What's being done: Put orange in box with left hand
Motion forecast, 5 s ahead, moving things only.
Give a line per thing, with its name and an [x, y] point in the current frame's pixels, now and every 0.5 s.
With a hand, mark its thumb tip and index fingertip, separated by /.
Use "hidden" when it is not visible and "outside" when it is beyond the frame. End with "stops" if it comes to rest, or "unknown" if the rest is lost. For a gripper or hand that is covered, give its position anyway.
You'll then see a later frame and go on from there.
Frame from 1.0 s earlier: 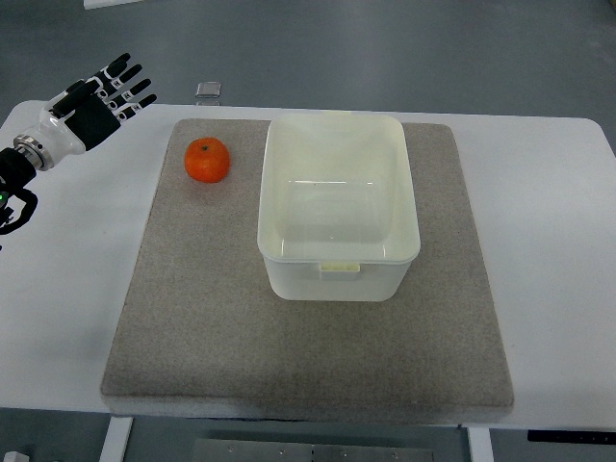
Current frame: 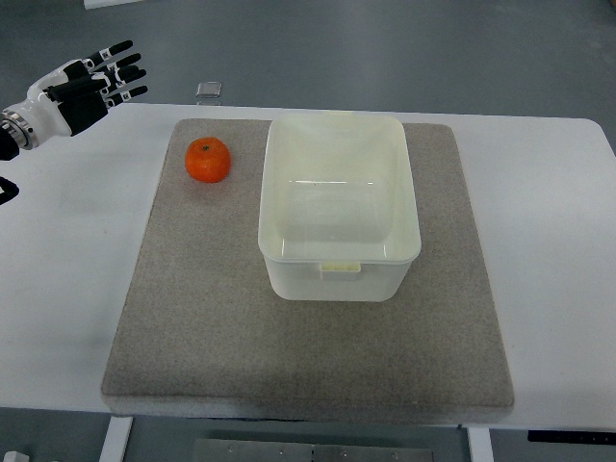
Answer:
orange: [208, 160] [208, 160] [208, 160] [208, 160] [207, 164] [197, 117] [265, 109] [332, 154] [330, 189] [301, 249] [292, 270]
white and black robot hand: [105, 83]/[131, 43] [144, 123]/[171, 72] [184, 163]/[211, 101] [191, 182]/[225, 127] [194, 188]/[221, 143] [184, 144]/[215, 101] [246, 138]/[292, 96] [307, 179]/[365, 142] [301, 203]/[364, 167] [298, 174]/[362, 120] [293, 76]/[303, 5]

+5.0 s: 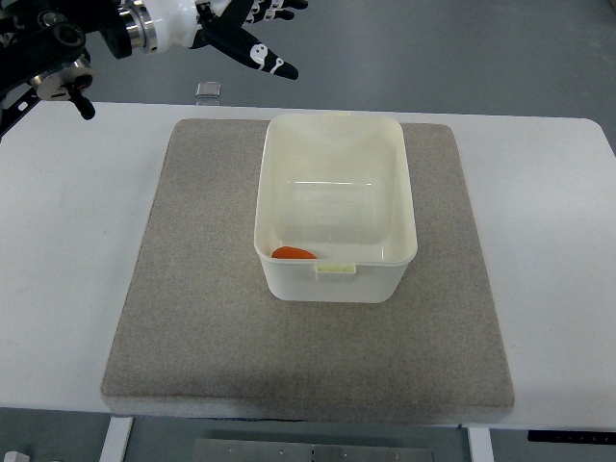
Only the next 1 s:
white and black robot hand: [296, 76]/[306, 5] [203, 70]/[223, 12] [153, 61]/[185, 25]

